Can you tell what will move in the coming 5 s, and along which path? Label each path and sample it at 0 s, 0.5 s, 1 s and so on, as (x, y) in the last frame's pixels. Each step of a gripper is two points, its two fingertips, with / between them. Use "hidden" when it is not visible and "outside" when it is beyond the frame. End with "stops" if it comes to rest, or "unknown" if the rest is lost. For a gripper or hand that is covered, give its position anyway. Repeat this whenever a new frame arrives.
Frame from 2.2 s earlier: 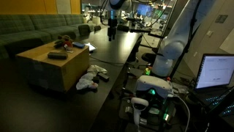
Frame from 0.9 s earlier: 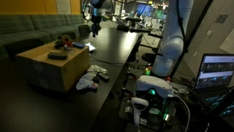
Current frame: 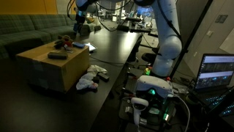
brown plush toy: (65, 39) (65, 39) (65, 39) (65, 39) (65, 39) (66, 38) (68, 33) (75, 27) (87, 25) (94, 31) (102, 39)
gripper: (79, 32)/(76, 35) (76, 34)/(72, 37) (73, 37)/(69, 39) (72, 38)/(68, 40) (73, 39)/(69, 42) (70, 40)/(69, 41) (69, 32)/(69, 32) (79, 24)/(79, 24) (89, 24)/(89, 24) (96, 29)/(96, 29) (105, 37)/(105, 37)

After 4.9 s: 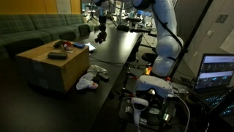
brown plush toy: (101, 37) (108, 48) (109, 61) (111, 67) stops
gripper: (104, 36)/(103, 36) (111, 46)/(111, 46) (110, 59)/(110, 59) (113, 66)/(113, 66) (112, 65)/(111, 65) (110, 65)/(110, 65) (110, 62)/(107, 64) (106, 57)/(102, 61) (100, 60)/(96, 64) (98, 62)/(95, 66) (97, 64)/(94, 68)

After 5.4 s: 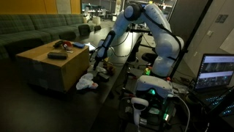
off-white cloth: (96, 70) (96, 70) (96, 70) (96, 70) (97, 67) (97, 64) (96, 57) (93, 49) (87, 43) (82, 40) (78, 38)
gripper: (97, 66)/(94, 70) (97, 68)/(95, 71) (96, 69)/(95, 70) (96, 69)/(96, 69) (96, 65)/(96, 66) (97, 60)/(97, 61) (96, 53)/(96, 54) (92, 45)/(91, 46) (87, 39)/(86, 40) (83, 35)/(82, 35) (78, 32)/(77, 33)

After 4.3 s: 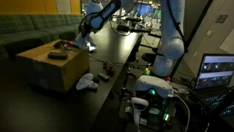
off-white cloth: (84, 41) (80, 39) (75, 37) (69, 36) (59, 36) (57, 38) (57, 39) (57, 41) stops
small black eraser: (58, 44) (58, 44) (58, 44) (58, 44) (54, 45) stops
gripper: (85, 37)/(84, 38) (81, 33)/(80, 34) (74, 31)/(73, 32) (68, 31)/(67, 32) (58, 32)/(57, 33) (56, 35)/(55, 36) (57, 37)/(56, 38) (60, 33)/(55, 36) (67, 34)/(63, 37) (76, 38)/(72, 41) (79, 43)/(76, 47)

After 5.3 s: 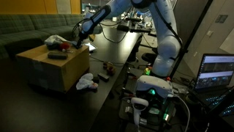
blue eraser: (76, 45) (76, 45) (76, 45) (76, 45) (75, 45) (75, 44) (75, 42) (75, 42) (81, 41) (93, 41) (99, 49)
gripper: (80, 45)/(77, 49) (79, 43)/(77, 48) (78, 41)/(77, 46) (78, 42)/(77, 46) (78, 43)/(76, 47) (77, 44)/(76, 47) (78, 45)/(77, 46) (78, 45)/(78, 46) (85, 44)/(84, 45) (96, 43)/(96, 43) (103, 52)/(103, 52)

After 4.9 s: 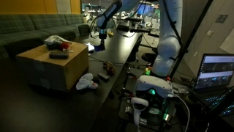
blue eraser: (99, 48) (98, 55) (97, 62) (96, 63) (97, 68) (98, 70) stops
gripper: (103, 50)/(103, 51) (101, 60)/(101, 60) (100, 64)/(100, 65) (99, 65)/(98, 65) (98, 63)/(97, 65) (100, 62)/(97, 66) (102, 63)/(100, 67) (104, 67)/(102, 71) (105, 70)/(102, 75) (105, 72)/(102, 76) (105, 73)/(102, 76)

